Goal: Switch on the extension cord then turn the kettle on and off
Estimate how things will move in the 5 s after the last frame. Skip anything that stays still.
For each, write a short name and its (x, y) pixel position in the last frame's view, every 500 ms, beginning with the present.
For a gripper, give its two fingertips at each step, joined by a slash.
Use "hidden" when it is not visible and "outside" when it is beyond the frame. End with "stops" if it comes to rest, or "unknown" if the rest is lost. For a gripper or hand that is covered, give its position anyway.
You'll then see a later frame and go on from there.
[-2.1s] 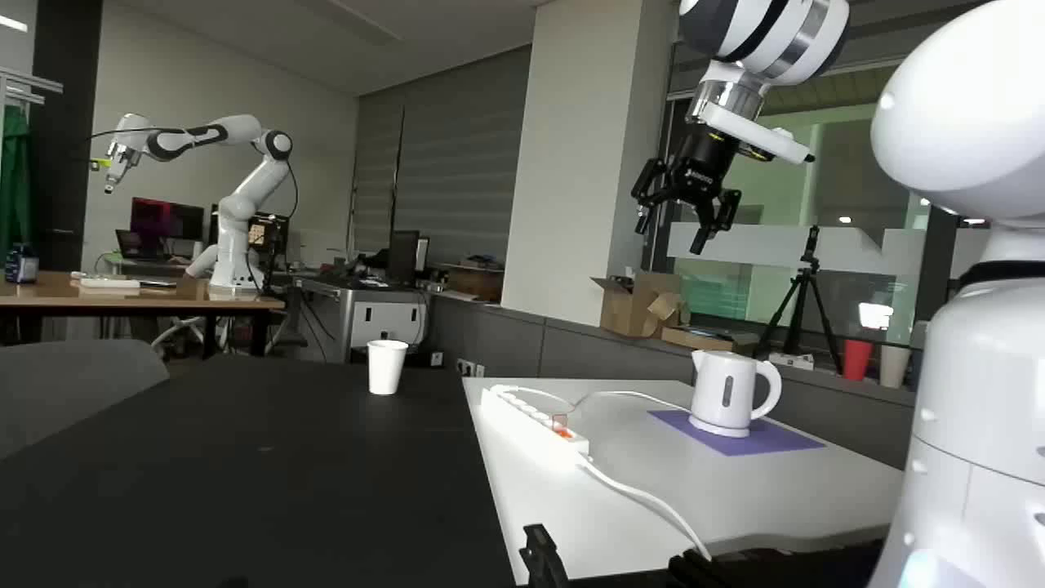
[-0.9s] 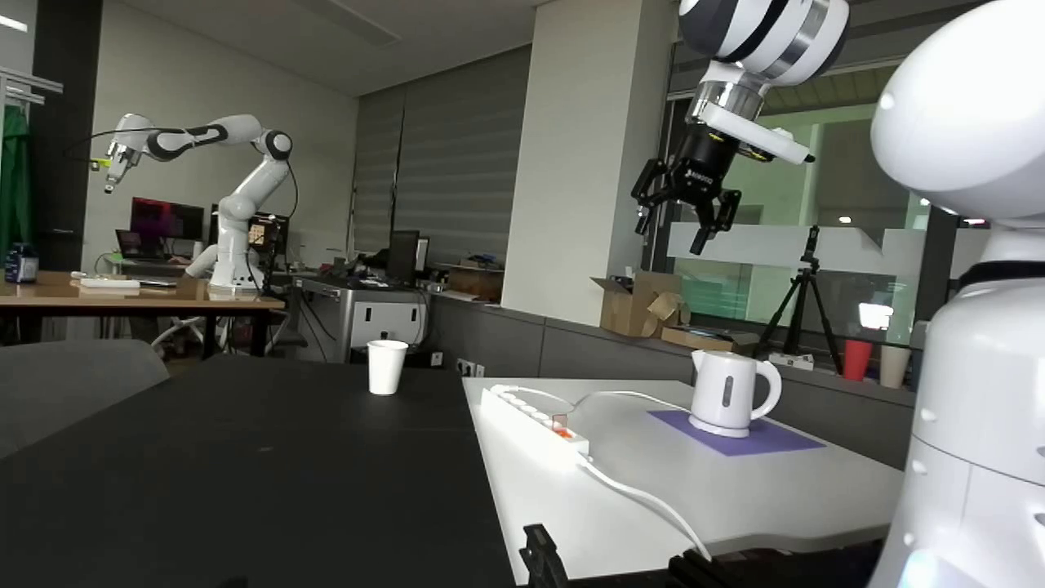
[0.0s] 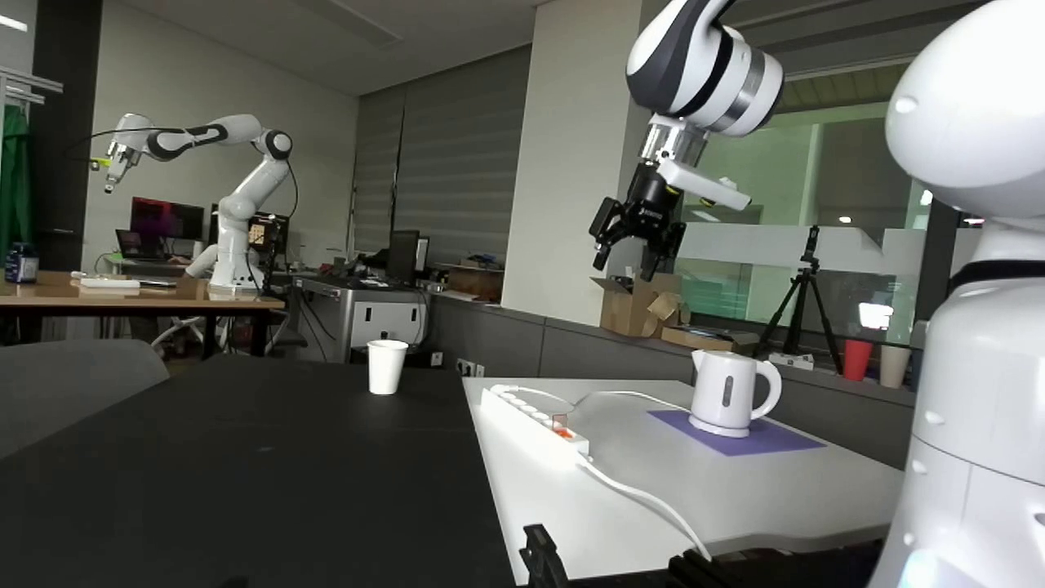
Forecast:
gripper: (643, 278)/(600, 268) (603, 330)/(580, 331) (588, 359)/(587, 359) (580, 366)/(580, 366) (580, 365)/(580, 366) (578, 375)/(578, 375) (569, 403)/(569, 403) (565, 423)/(564, 423) stops

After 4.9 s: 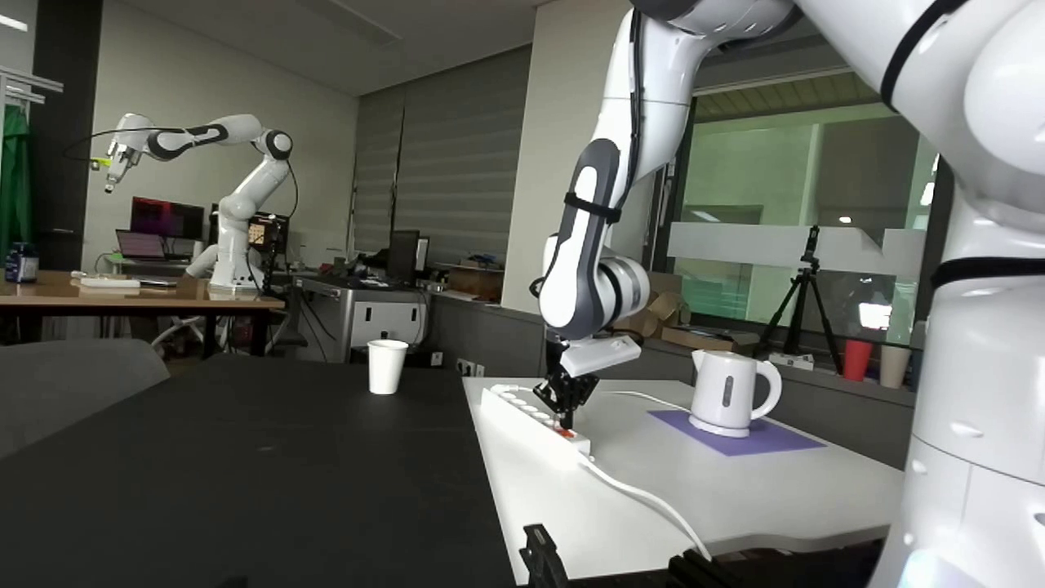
gripper: (565, 425)/(564, 425) (567, 431)/(567, 431) (569, 433)/(569, 434) (570, 433)/(569, 433) (576, 434)/(576, 434) (581, 434)/(581, 434) (568, 429)/(568, 428) (555, 406)/(555, 406) (573, 386)/(572, 386) (599, 384)/(598, 384) (618, 381)/(618, 382)

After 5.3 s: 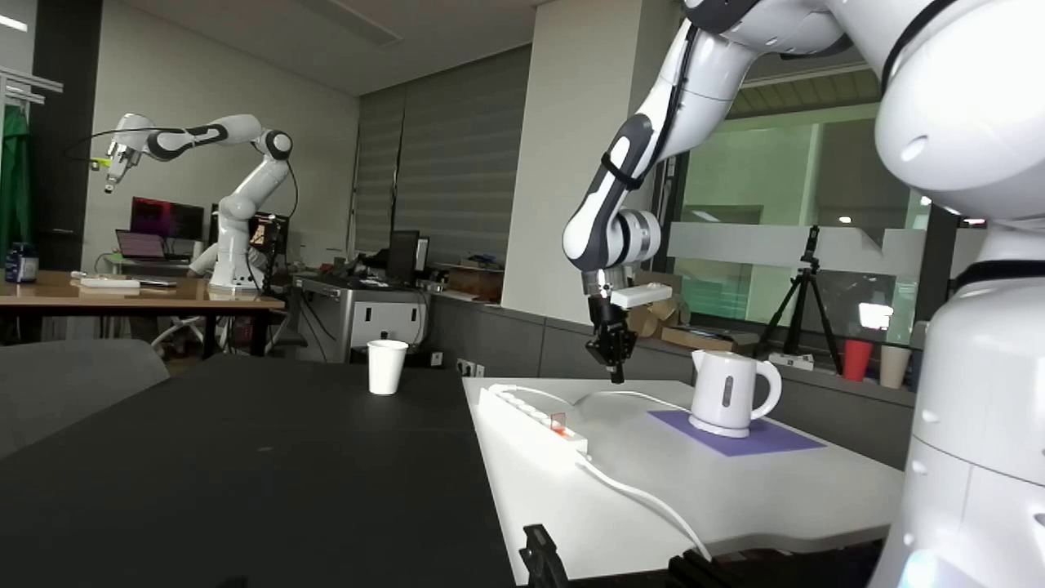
gripper: (617, 381)/(617, 381) (617, 381)/(617, 381) (617, 381)/(617, 381) (621, 371)/(621, 371) (659, 336)/(658, 336) (715, 327)/(714, 327) (717, 328)/(717, 328) (718, 328)/(717, 328) (720, 328)/(720, 328) (740, 326)/(739, 326) (757, 336)/(756, 336)

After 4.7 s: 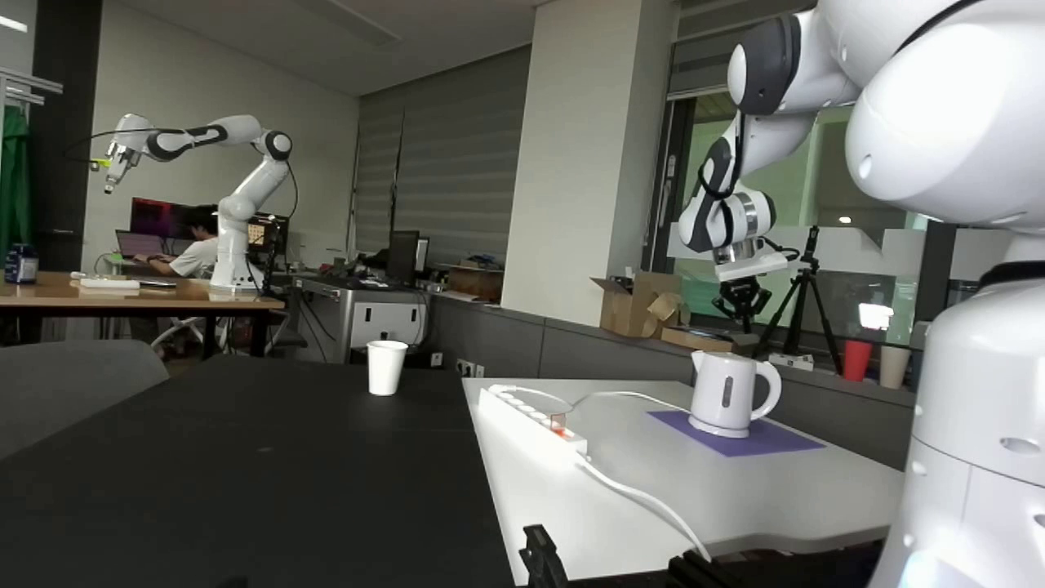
gripper: (748, 331)/(747, 331) (767, 338)/(767, 338) (783, 349)/(783, 349) (777, 357)/(777, 357) (772, 358)/(771, 358) (771, 358)/(770, 358) (768, 359)/(768, 360) (759, 345)/(759, 345) (761, 323)/(761, 323) (771, 326)/(771, 326) (787, 335)/(787, 335)

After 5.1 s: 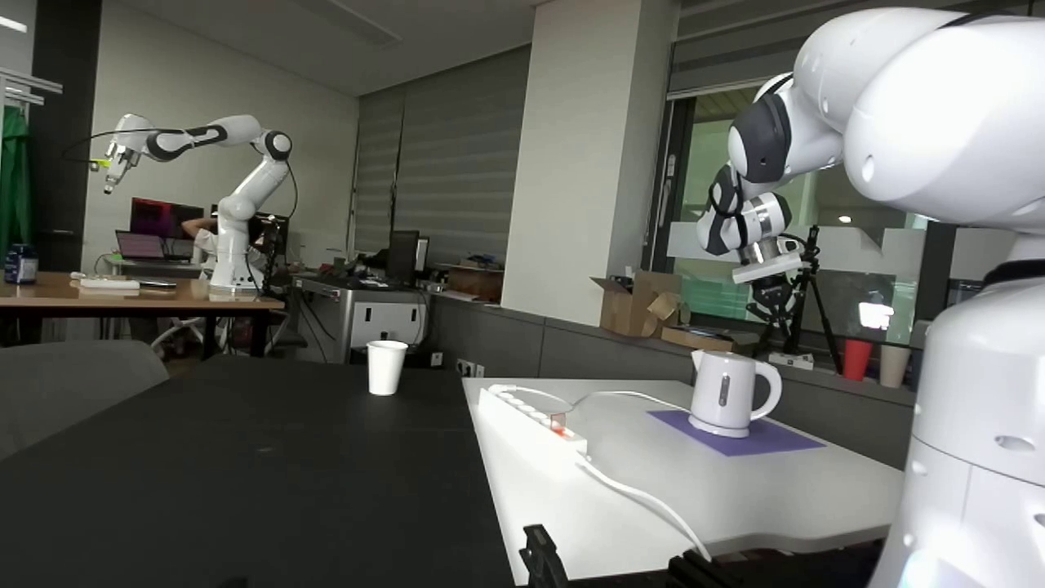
gripper: (788, 334)/(787, 334) (787, 333)/(787, 333) (790, 334)/(790, 334) (834, 340)/(834, 340) (852, 357)/(851, 357) (847, 356)/(847, 356) (835, 357)/(834, 357) (811, 365)/(810, 365) (792, 367)/(791, 367) (785, 367)/(784, 367) (783, 370)/(783, 370)

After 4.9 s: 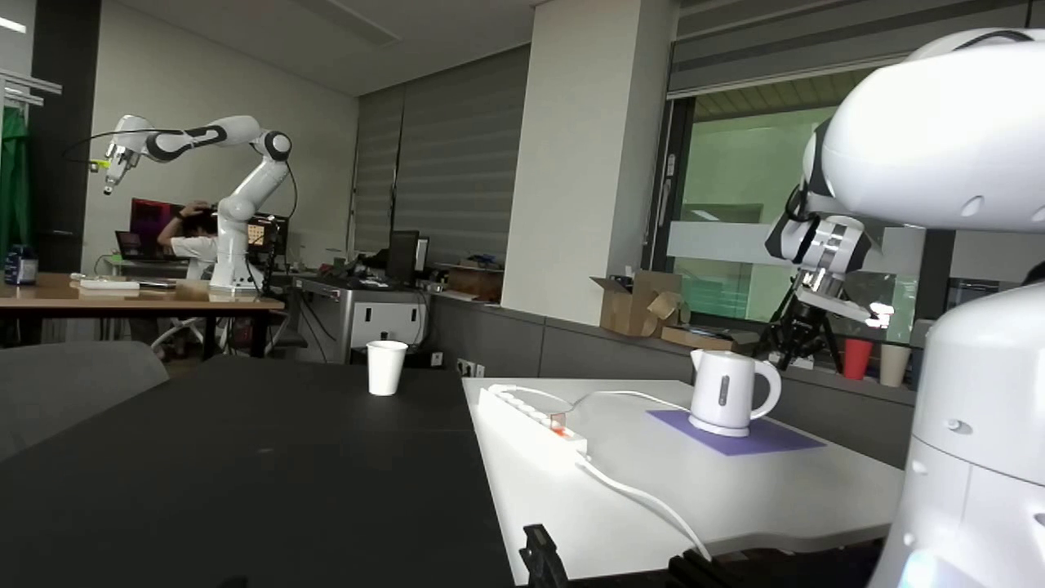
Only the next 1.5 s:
gripper: (782, 370)/(782, 370) (784, 373)/(783, 373) (793, 340)/(790, 339) (809, 313)/(786, 313)

